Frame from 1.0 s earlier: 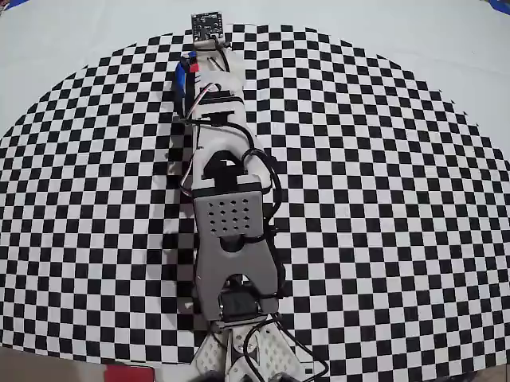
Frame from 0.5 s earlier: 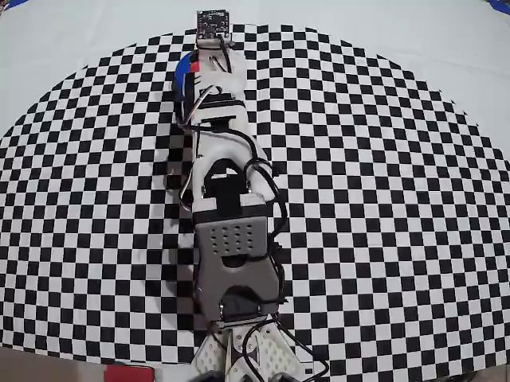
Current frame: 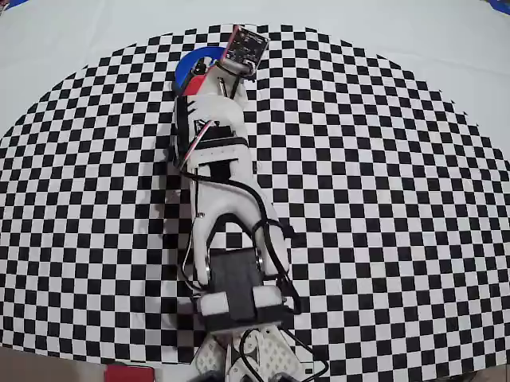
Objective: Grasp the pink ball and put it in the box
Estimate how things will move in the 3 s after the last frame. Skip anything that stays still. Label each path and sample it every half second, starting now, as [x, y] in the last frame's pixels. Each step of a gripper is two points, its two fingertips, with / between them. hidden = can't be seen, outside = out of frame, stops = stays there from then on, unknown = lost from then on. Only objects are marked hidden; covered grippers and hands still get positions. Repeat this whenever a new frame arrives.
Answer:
gripper: [215, 30]/[215, 30] [275, 71]/[275, 71] [271, 134]/[271, 134] [254, 167]/[254, 167] [254, 173]/[254, 173] stops

